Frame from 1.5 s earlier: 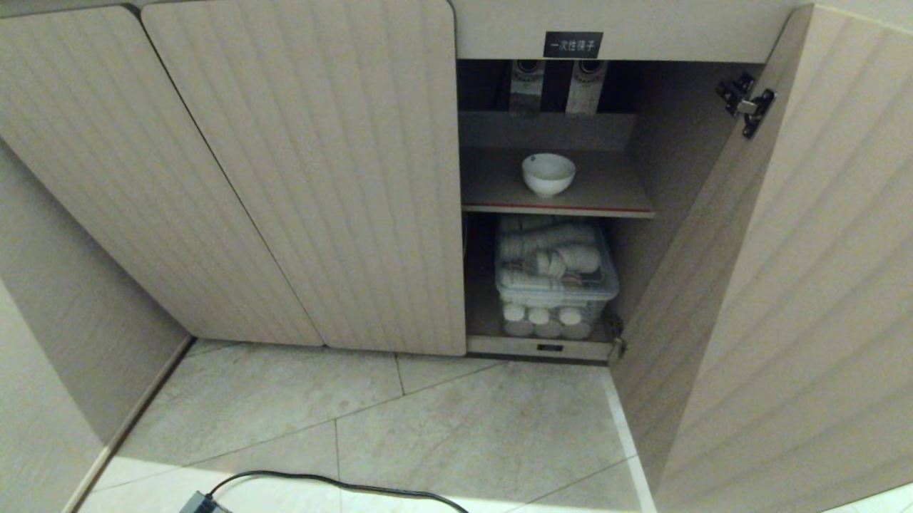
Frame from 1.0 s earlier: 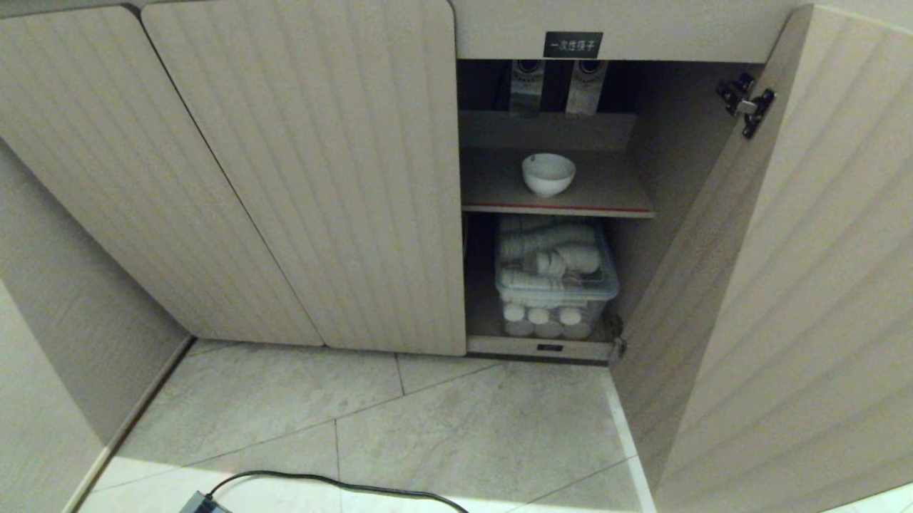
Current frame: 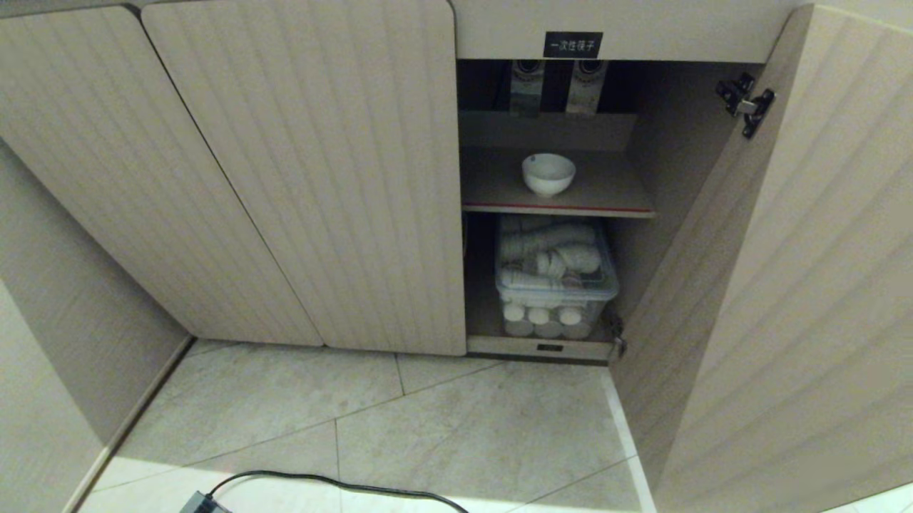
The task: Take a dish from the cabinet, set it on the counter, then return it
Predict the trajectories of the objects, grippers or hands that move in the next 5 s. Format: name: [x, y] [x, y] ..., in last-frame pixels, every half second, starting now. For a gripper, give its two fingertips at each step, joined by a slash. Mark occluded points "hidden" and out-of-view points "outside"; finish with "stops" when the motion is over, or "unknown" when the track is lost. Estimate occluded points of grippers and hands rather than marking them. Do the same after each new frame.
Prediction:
white bowl: [548, 175] [575, 175] [601, 174] [620, 174] [623, 177] [626, 181] [642, 207] [647, 212] stops

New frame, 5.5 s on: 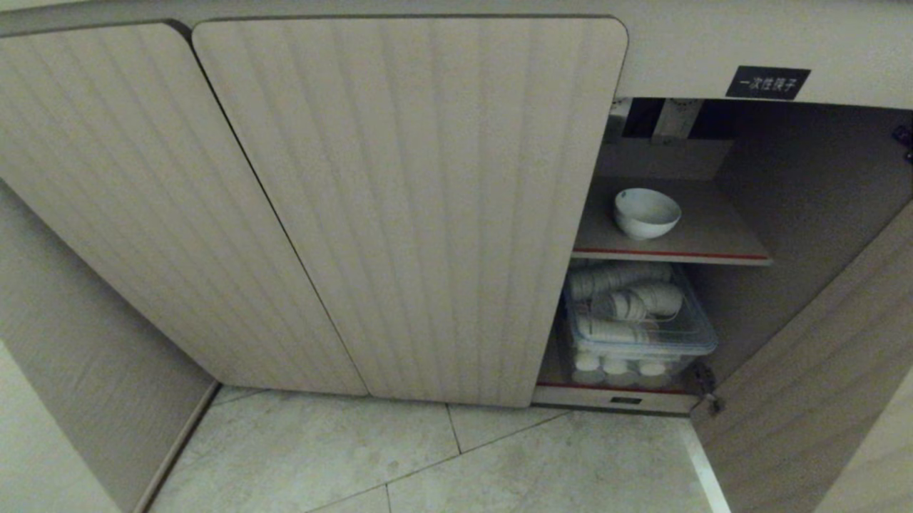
robot's right gripper: outside outside outside [882, 432]/[885, 431] [846, 405]/[848, 404] [782, 368]/[785, 367] [752, 327]/[754, 326] [726, 273]/[728, 272] [714, 231]/[716, 231] [714, 208]/[717, 208] [714, 196]/[717, 196]

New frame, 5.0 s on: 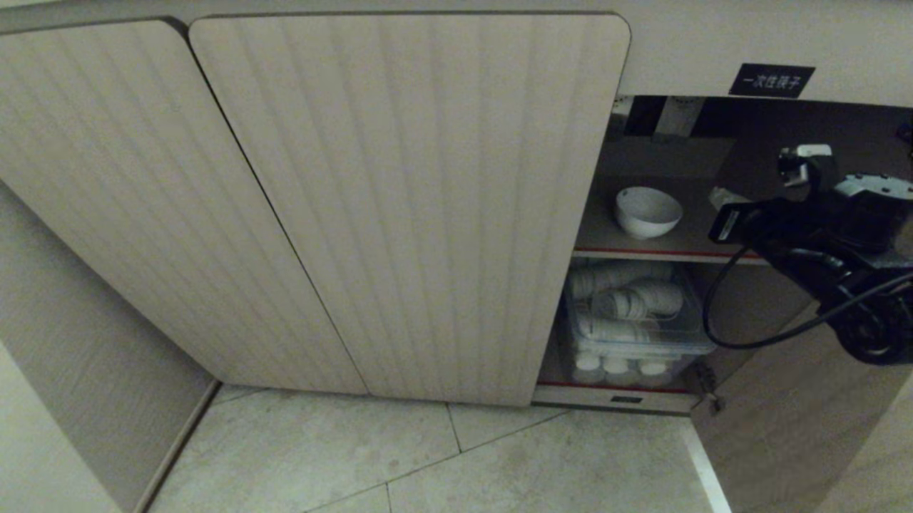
robot's right gripper: [714, 196]/[717, 196] [708, 201]/[710, 201] [705, 203]/[708, 203] [704, 205]/[707, 205] [686, 203]/[723, 203] [680, 200]/[732, 200] [678, 198]/[735, 198] [676, 196]/[733, 196] [671, 191]/[727, 195] [666, 195]/[719, 202] [662, 190]/[713, 199]

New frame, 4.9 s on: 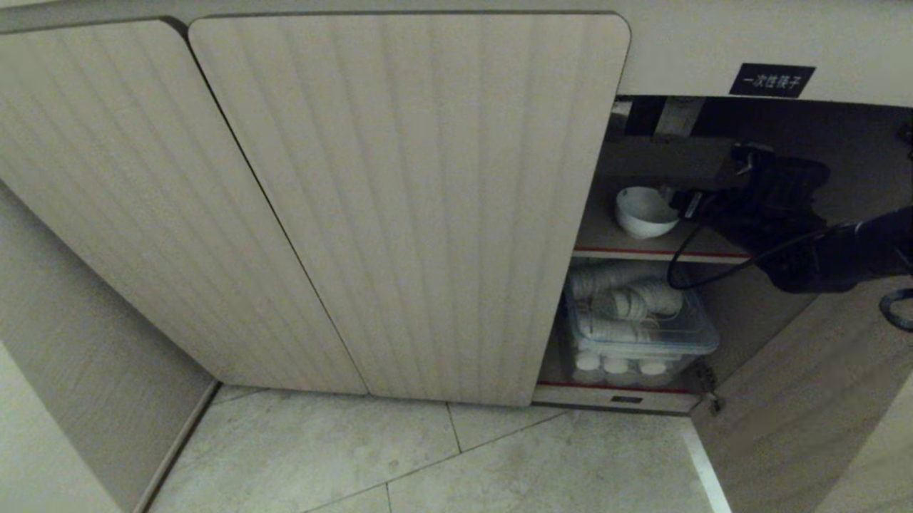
robot's right gripper: [663, 189]/[714, 198] [659, 193]/[708, 205] [656, 194]/[705, 206] [652, 202]/[700, 213] [649, 205]/[697, 216] [644, 204]/[691, 216] [636, 200]/[683, 210] [634, 205]/[682, 214] [637, 211]/[684, 215] [643, 213]/[691, 216] [645, 210]/[693, 214]

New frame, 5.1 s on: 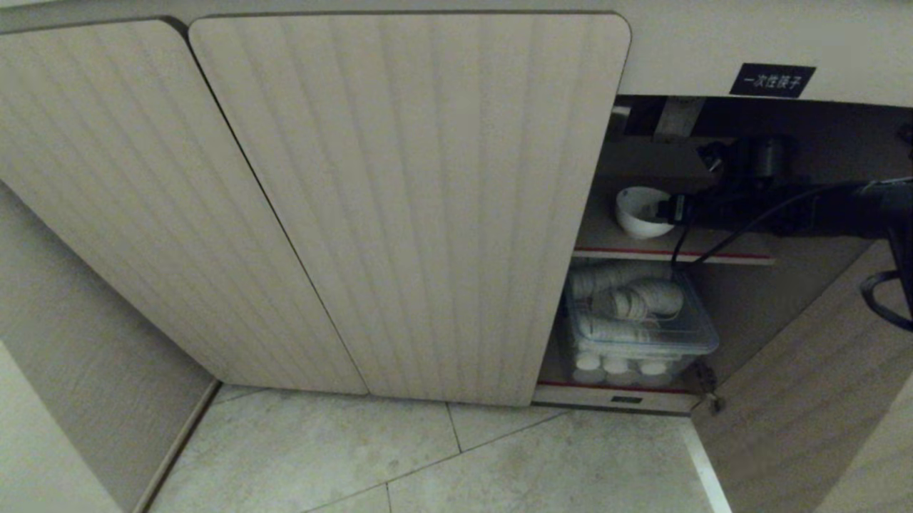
robot's right gripper: [645, 210]/[694, 213] [644, 207]/[690, 212] [645, 212]/[693, 215] [647, 218]/[694, 221] [645, 224]/[692, 227] [643, 227]/[689, 230] [642, 225]/[688, 228] [645, 224]/[676, 226] [655, 224]/[660, 224] stops

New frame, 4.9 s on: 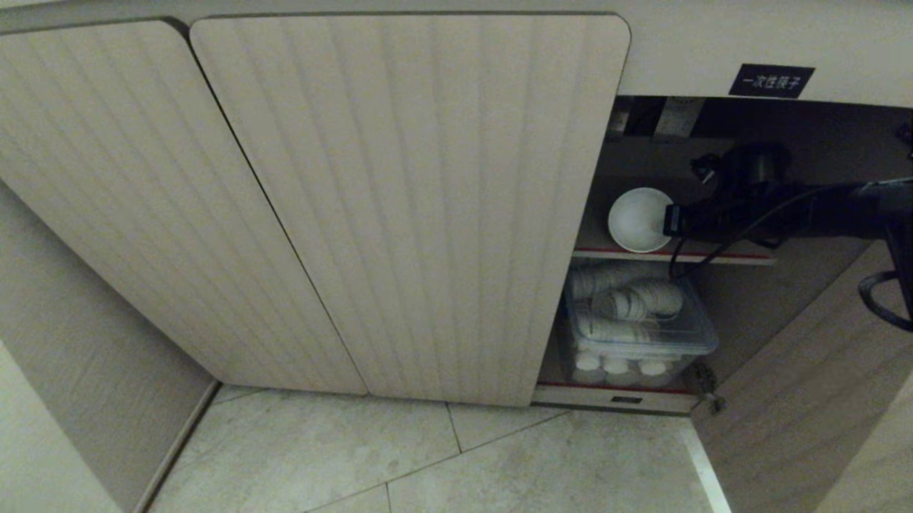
white bowl: [642, 219] [644, 219] [647, 219] [649, 214] [658, 216] [673, 229] [693, 261] [713, 302] [751, 373] [793, 451] [832, 500]
robot's right gripper: [657, 229]/[662, 229] [660, 231]/[665, 232] [662, 231]/[667, 233] [664, 230]/[669, 233] [672, 236]/[677, 239] [690, 248]/[695, 251] [709, 279]/[716, 282] [730, 320]/[737, 322] [764, 378]/[771, 380] [809, 463]/[816, 465] outside

